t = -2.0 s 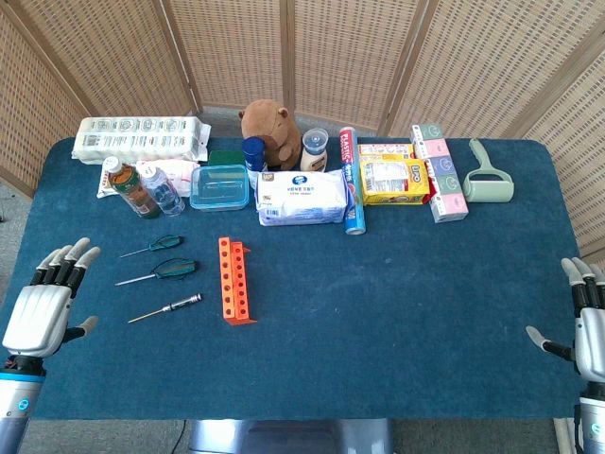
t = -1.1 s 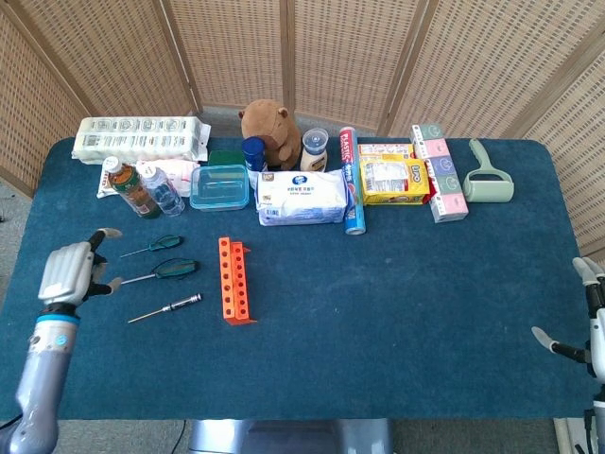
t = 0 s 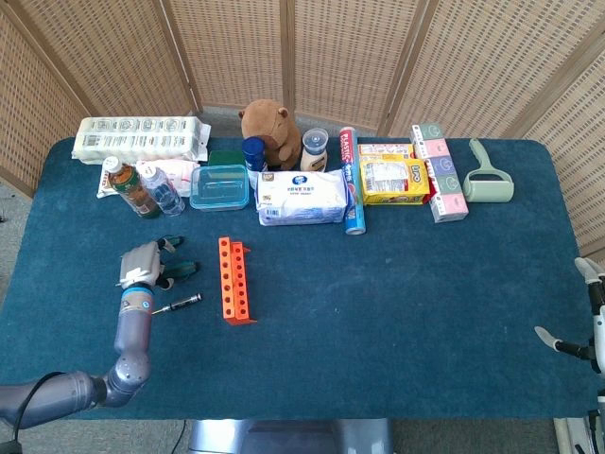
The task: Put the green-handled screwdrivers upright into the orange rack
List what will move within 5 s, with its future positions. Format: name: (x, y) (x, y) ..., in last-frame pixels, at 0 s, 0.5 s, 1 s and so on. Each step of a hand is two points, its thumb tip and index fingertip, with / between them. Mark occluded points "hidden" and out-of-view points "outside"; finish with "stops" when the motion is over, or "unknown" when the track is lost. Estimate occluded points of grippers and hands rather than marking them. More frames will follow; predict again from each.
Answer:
large green-handled screwdriver: (163, 272) (163, 275) (164, 274) (163, 255) (154, 234) (161, 236) (187, 272) (197, 286) (191, 277) (194, 273) (201, 288)
left robot hand: (171, 282)/(174, 251) (181, 282)/(186, 260) (184, 283)/(190, 264) (181, 264)/(185, 243) (170, 243)/(170, 220) (165, 247)/(164, 220) (179, 283)/(184, 256) (187, 296)/(193, 270) (182, 289)/(188, 263) (186, 284)/(191, 259) (191, 297)/(198, 271)
right robot hand: (536, 327)/(578, 259) (537, 327)/(579, 259) (537, 328)/(579, 259) (534, 329)/(576, 260) (530, 330)/(569, 260) (527, 330)/(564, 261) (527, 330)/(564, 262) (529, 329)/(567, 261) stops

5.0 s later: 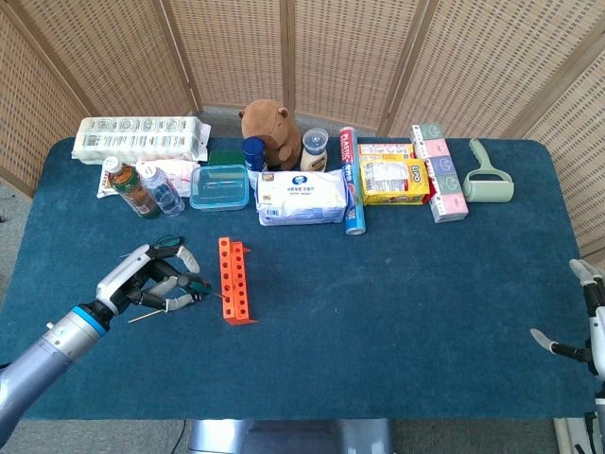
large green-handled screwdriver: (201, 288) (202, 301) (204, 302) (205, 301) (207, 299) (208, 299) (210, 300) (210, 301) (218, 307) stops
left robot hand: (191, 297)/(198, 271) (193, 308)/(200, 282) (194, 310)/(203, 284) (195, 308)/(203, 282) (197, 306)/(205, 281) (198, 306)/(207, 281) (200, 308)/(209, 284) (202, 309)/(211, 285) (214, 318)/(223, 297) stops

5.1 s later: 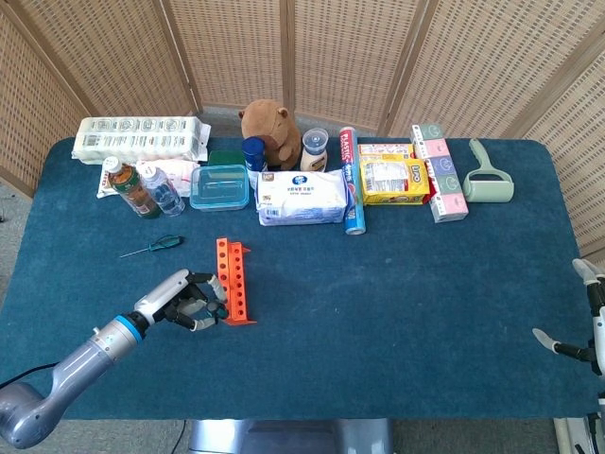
black and silver screwdriver: hidden hidden (169, 307) (169, 307) (169, 307) (169, 307) (169, 307) (169, 306) (171, 298) (176, 287) (176, 281)
left robot hand: (214, 321)/(224, 300) (208, 321)/(223, 281) (187, 310)/(197, 273) (154, 296)/(157, 272) (167, 307)/(168, 283) (175, 308)/(178, 286) (184, 308)/(187, 287) (192, 307)/(195, 289) (194, 303)/(199, 290) (194, 299)/(202, 288) (190, 291)/(198, 280)

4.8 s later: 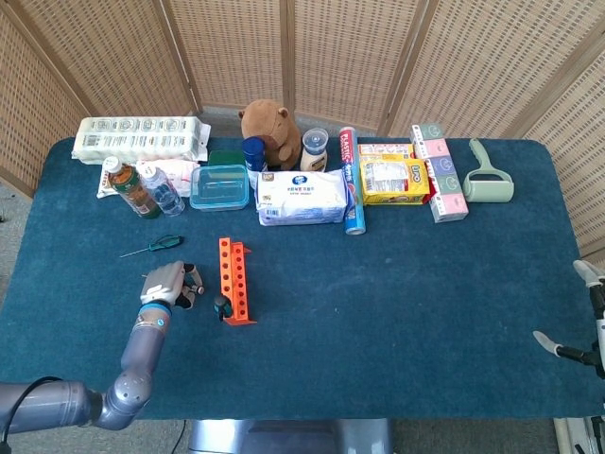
black and silver screwdriver: (177, 284) (174, 275) (177, 273) (196, 277) (201, 288) (205, 292) (206, 290) (208, 288) (209, 287) (209, 284) (215, 281)
left robot hand: (193, 295)/(200, 284) (185, 284)/(193, 272) (180, 281)/(188, 269) (187, 285)/(200, 273) (189, 296)/(202, 283) (191, 299)/(204, 286) (194, 297)/(206, 285) (196, 295)/(208, 283) (198, 293)/(209, 281) (199, 288)/(210, 276) (207, 284)/(217, 274)

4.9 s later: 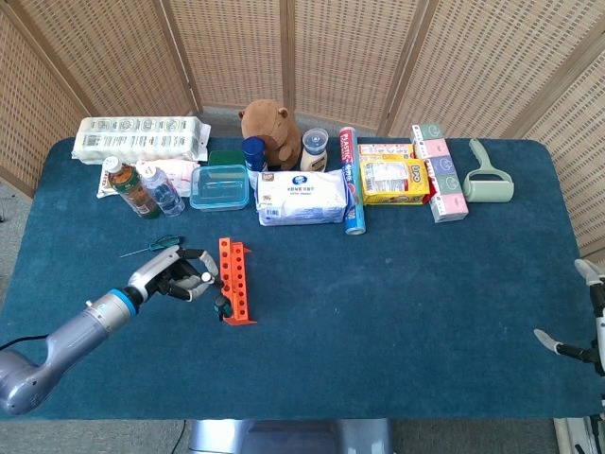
left robot hand: (207, 284)/(216, 273) (208, 286)/(217, 276) (207, 286)/(217, 276) (208, 286)/(217, 276) (211, 295)/(217, 273) (215, 287)/(221, 262) (221, 285)/(227, 260) (219, 281)/(226, 255) (223, 277)/(234, 245) (232, 278)/(246, 244) (228, 279)/(240, 246)

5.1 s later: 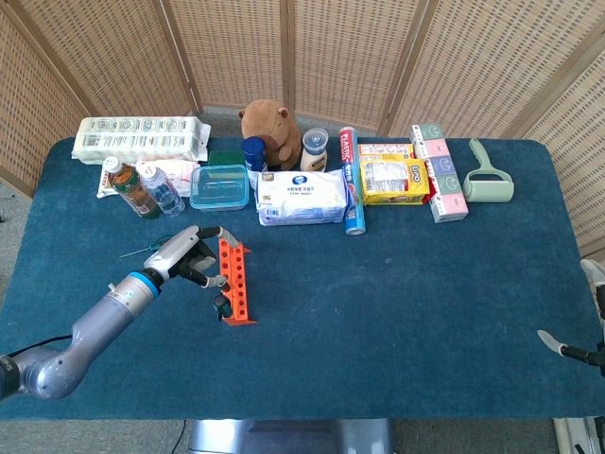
small green-handled screwdriver: (157, 246) (157, 246) (157, 246) (157, 246) (157, 246) (157, 246) (156, 246) (155, 247) (156, 248) (167, 238) (177, 226)
left robot hand: (226, 279)/(237, 246) (216, 270)/(227, 235) (181, 254)/(185, 222) (160, 246)/(159, 219) (163, 249)/(162, 226) (169, 250)/(168, 228) (171, 251)/(171, 231) (169, 252)/(170, 236) (170, 253)/(172, 238) (177, 244)/(181, 228) (183, 233)/(187, 215)

